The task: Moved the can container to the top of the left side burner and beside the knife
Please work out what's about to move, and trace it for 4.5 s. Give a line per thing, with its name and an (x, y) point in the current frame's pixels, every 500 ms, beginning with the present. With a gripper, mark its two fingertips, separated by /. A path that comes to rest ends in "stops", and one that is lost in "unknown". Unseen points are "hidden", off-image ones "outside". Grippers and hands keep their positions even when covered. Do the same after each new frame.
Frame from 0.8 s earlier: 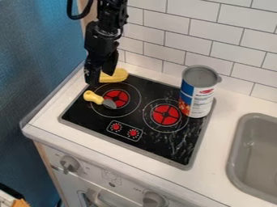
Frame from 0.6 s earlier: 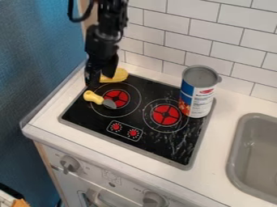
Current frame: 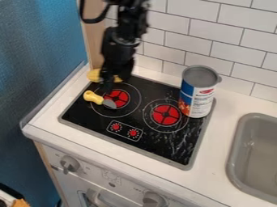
blue and white can: (198, 92) (198, 92) (198, 92) (196, 91) (193, 90) (185, 88) (156, 86) (139, 84) (130, 83) (122, 82)
black robot gripper: (107, 92)/(126, 81) (154, 90)/(175, 78) (198, 97)/(225, 86) (211, 100)/(239, 87) (205, 99)/(228, 85) (195, 98)/(213, 82) (168, 97)/(180, 80) (154, 92)/(165, 75) (150, 84)/(161, 67) (146, 78)/(157, 61)

